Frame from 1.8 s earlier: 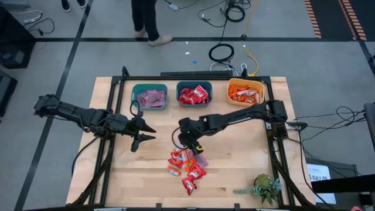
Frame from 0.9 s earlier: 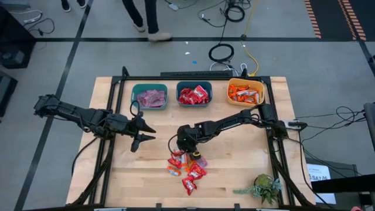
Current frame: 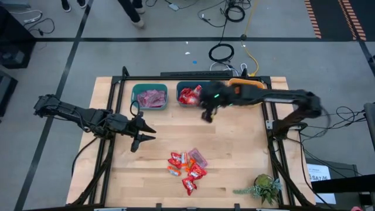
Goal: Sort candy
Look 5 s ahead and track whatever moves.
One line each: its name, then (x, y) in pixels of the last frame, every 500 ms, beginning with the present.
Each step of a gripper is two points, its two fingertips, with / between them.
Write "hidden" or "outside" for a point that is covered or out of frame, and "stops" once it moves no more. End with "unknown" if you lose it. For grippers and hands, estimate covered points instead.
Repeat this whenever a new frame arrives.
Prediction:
orange wrapped candy: hidden (237, 79) (241, 87) (241, 89) stops
robot's left gripper: (156, 132)/(156, 138) (156, 132)/(156, 138) (157, 132)/(156, 138) (157, 132)/(157, 137) (157, 132)/(157, 137) (156, 126)/(157, 135) (157, 125)/(158, 134) (156, 125)/(158, 134) (165, 126)/(165, 138) (175, 139)/(174, 150) (179, 149)/(178, 159)
robot's right gripper: (197, 105)/(197, 105) (238, 83)/(238, 83) (249, 93)/(250, 93) (246, 94)/(251, 94) (245, 92)/(253, 93) (244, 93)/(251, 93) (244, 93)/(251, 93) (243, 94)/(250, 93) (235, 103)/(242, 100) (228, 120)/(230, 113) (231, 137)/(231, 129)

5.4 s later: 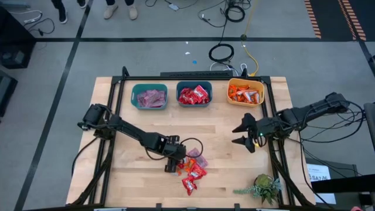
red candy packet: hidden hidden (178, 156) (179, 156) hidden hidden (178, 155) (180, 138) (184, 110) (189, 82) (185, 87)
red candy packet: (178, 164) (178, 162) (177, 161) (177, 161) (178, 161) (177, 160) (176, 159) (178, 142) (183, 115) (187, 87) (187, 92)
robot's left gripper: (179, 153)/(178, 161) (177, 156)/(177, 156) (178, 154)/(179, 155) (178, 151)/(179, 158) (177, 149)/(178, 161) (177, 151)/(178, 161) (177, 157)/(177, 158) (175, 151)/(175, 152) (184, 108)/(185, 109) (187, 84)/(187, 84) (188, 82)/(190, 84)
robot's right gripper: (232, 141)/(233, 132) (233, 140)/(234, 131) (233, 140)/(234, 131) (233, 140)/(234, 131) (234, 141)/(234, 131) (234, 141)/(234, 131) (234, 141)/(234, 131) (233, 140)/(234, 131) (230, 134)/(232, 125) (229, 127)/(233, 119) (229, 125)/(233, 118)

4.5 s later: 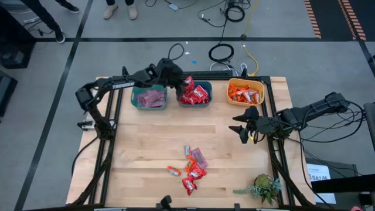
red candy packet: (189, 82) (185, 87) stops
robot's left gripper: (187, 84)/(187, 84) (188, 82)/(190, 84) (187, 81)/(190, 85) (183, 83)/(186, 87) (179, 102)/(182, 107) (176, 128)/(178, 133) (167, 139)/(168, 145) (160, 150)/(160, 157) stops
robot's right gripper: (229, 127)/(233, 119) (229, 125)/(233, 118) (229, 125)/(233, 117) (229, 125)/(233, 117) (229, 125)/(233, 117) (217, 138)/(218, 128) (194, 145)/(197, 136) (182, 147)/(189, 140) (185, 148)/(191, 145) (190, 145)/(191, 145) (200, 131)/(200, 130)

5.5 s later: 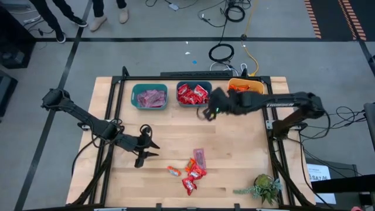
robot's left gripper: (160, 149)/(159, 155) (160, 147)/(160, 154) (160, 147)/(159, 154) (160, 147)/(159, 154) (160, 146)/(160, 152) (161, 144)/(161, 150) (161, 144)/(161, 150) (161, 144)/(161, 150) (160, 147)/(159, 154) (159, 140)/(159, 147) (158, 145)/(158, 151)
robot's right gripper: (212, 104)/(213, 103) (231, 88)/(231, 88) (240, 84)/(243, 83) (239, 84)/(247, 81) (239, 84)/(248, 81) (241, 84)/(250, 81) (227, 100)/(233, 93) (205, 131)/(204, 121) (191, 161)/(189, 152) (190, 170)/(187, 162) (189, 164)/(189, 162)

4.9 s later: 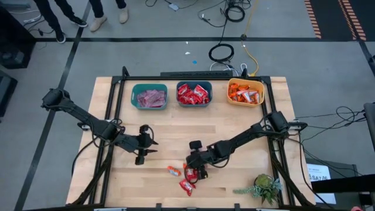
orange wrapped candy: (189, 165) (186, 164) (187, 149) (216, 110) (233, 90) (239, 83) (239, 84) (238, 86) stops
robot's left gripper: (158, 144)/(158, 151) (158, 145)/(158, 151) (158, 145)/(158, 151) (159, 145)/(158, 151) (159, 145)/(158, 152) (162, 144)/(162, 151) (162, 143)/(162, 150) (162, 142)/(163, 151) (165, 137)/(165, 147) (179, 128)/(178, 138) (197, 139)/(194, 148)
robot's right gripper: (190, 165)/(189, 161) (187, 163)/(186, 162) (188, 150)/(188, 149) (215, 112)/(215, 111) (241, 87)/(242, 87) (246, 85)/(248, 85) (243, 86)/(247, 86) (242, 88)/(246, 87) (245, 99)/(249, 99) (244, 104)/(247, 103) (244, 105)/(247, 104)

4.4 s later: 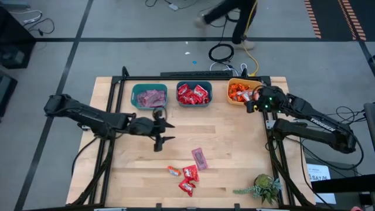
pink candy packet: (200, 159) (200, 159) (200, 159) (199, 158) (199, 138) (184, 100) (160, 81) (150, 82) (150, 88) (151, 100) (151, 100)
robot's left gripper: (175, 127)/(175, 137) (195, 136)/(192, 145) (201, 152)/(197, 160) (198, 158)/(196, 161) (198, 146)/(197, 146) (189, 98)/(189, 99) (156, 80)/(156, 81) (150, 86)/(151, 87) (148, 81)/(152, 84) (146, 80)/(153, 85) (154, 93)/(159, 98)
robot's right gripper: (244, 103)/(248, 103) (244, 104)/(247, 104) (244, 107)/(247, 106) (243, 107)/(247, 106) (243, 106)/(247, 105) (242, 104)/(245, 103) (241, 104)/(244, 102) (239, 104)/(243, 102) (239, 105)/(242, 104) (238, 106)/(242, 104) (235, 104)/(237, 102)

